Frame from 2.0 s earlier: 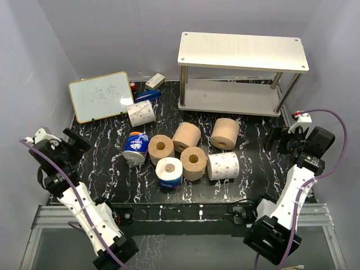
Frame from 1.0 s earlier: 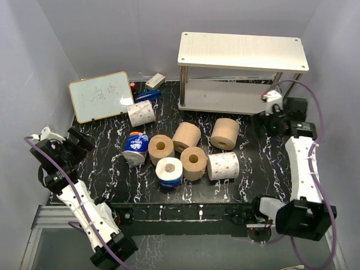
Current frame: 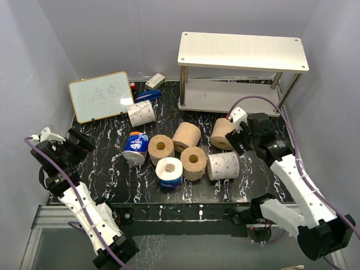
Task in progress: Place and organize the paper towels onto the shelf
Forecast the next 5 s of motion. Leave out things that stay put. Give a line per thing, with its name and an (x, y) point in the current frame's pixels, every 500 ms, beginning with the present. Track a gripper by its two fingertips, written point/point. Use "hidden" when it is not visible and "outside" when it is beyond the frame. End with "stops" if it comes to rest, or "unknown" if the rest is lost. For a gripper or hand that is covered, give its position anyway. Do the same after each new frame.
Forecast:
brown paper roll: (224, 134) (224, 134) (225, 134) (225, 134) (221, 134) (219, 118) (239, 112) (260, 100) (266, 89) stops
robot's right gripper: (237, 144)/(252, 132) (224, 144)/(235, 132) (223, 142)/(231, 134) (227, 143)/(231, 139) (228, 138)/(229, 137) (233, 120)/(235, 120) (245, 113)/(246, 113) (268, 105)/(268, 106) (275, 92)/(275, 93) (277, 89)/(274, 98) (275, 90)/(285, 98)

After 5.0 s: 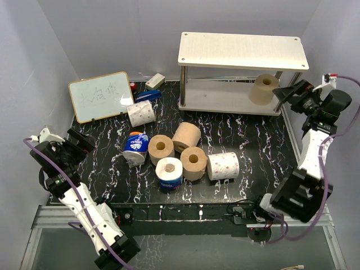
brown paper roll: (193, 164) (193, 164) (191, 164) (191, 164) (191, 164) (190, 164) (207, 143) (223, 127) (232, 121) (233, 125) (233, 125)
brown paper roll: (186, 137) (186, 137) (186, 137) (186, 137) (186, 137) (186, 137) (190, 130) (194, 122) stops
white dotted paper roll: (223, 166) (223, 166) (223, 166) (223, 166) (223, 166) (223, 166) (226, 162) (231, 160) stops
robot's right gripper: (274, 89)/(286, 97) (215, 140)/(229, 131) (201, 152)/(211, 141) (201, 145)/(212, 133) (197, 153)/(204, 144) (195, 154)/(197, 152) (213, 135)/(214, 135) (231, 120)/(232, 120) (249, 103)/(249, 104) (255, 92)/(257, 94) (252, 118)/(264, 122)

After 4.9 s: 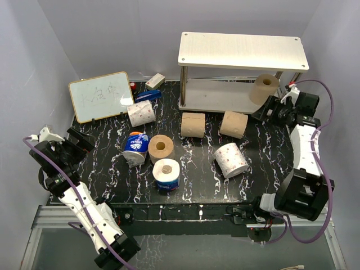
brown paper roll: (233, 125) (233, 125) (233, 125) (233, 125) (232, 124) (232, 123) (239, 107) (240, 104) (222, 123) (220, 126) (220, 126)
robot's right gripper: (253, 115)/(265, 119) (247, 124)/(255, 129) (247, 118)/(253, 124) (242, 117)/(248, 122) (241, 118)/(247, 122) (242, 117)/(244, 118) (244, 99)/(245, 99) (244, 90)/(246, 90) (238, 89)/(239, 88) (220, 113)/(237, 97) (219, 130)/(232, 116)

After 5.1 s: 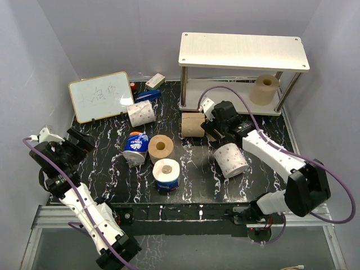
brown paper roll: (220, 126) (220, 126) (219, 124) (225, 117) (237, 112) (242, 101) (250, 98) (254, 123) (255, 150) stops
robot's right gripper: (216, 130)/(229, 116) (209, 131)/(218, 121) (214, 123)/(215, 122) (222, 112)/(223, 111) (243, 108)/(244, 109) (255, 99)/(256, 100) (262, 89)/(263, 92) (260, 88)/(262, 92) (256, 92)/(275, 92) (270, 140)/(290, 141) (263, 141)/(282, 141)

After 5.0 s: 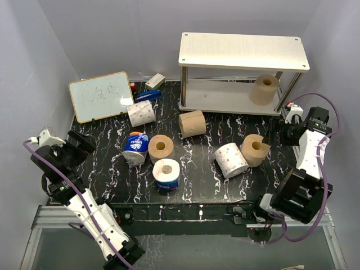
brown paper roll: (255, 150) (255, 150) (255, 150) (255, 148) (254, 147) (252, 147) (252, 147) (251, 147) (246, 141) (247, 116) (248, 93)
robot's right gripper: (263, 141)/(282, 141) (258, 144)/(276, 144) (258, 140)/(271, 140) (262, 139)/(271, 139) (264, 139)/(265, 139) (253, 141)/(267, 142) (256, 141)/(267, 141) (257, 142)/(263, 142) (257, 139)/(259, 140) (258, 119)/(260, 121) (258, 96)/(259, 99)

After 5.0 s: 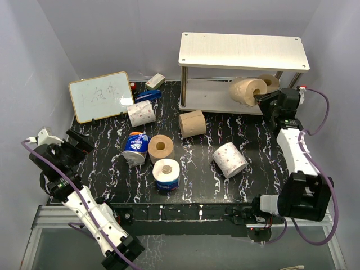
brown paper roll: (192, 124) (192, 124) (192, 124) (192, 124) (192, 124) (192, 124) (192, 124) (192, 124) (192, 124) (187, 124) (183, 125)
robot's right gripper: (258, 97)/(259, 99) (259, 94)/(260, 96) (258, 94)/(259, 96) (257, 96)/(260, 99) (256, 87)/(263, 95) (245, 93)/(266, 96) (228, 119)/(246, 116) (199, 121)/(213, 116) (195, 126)/(208, 124) (193, 123)/(197, 122) (192, 124)/(193, 124)

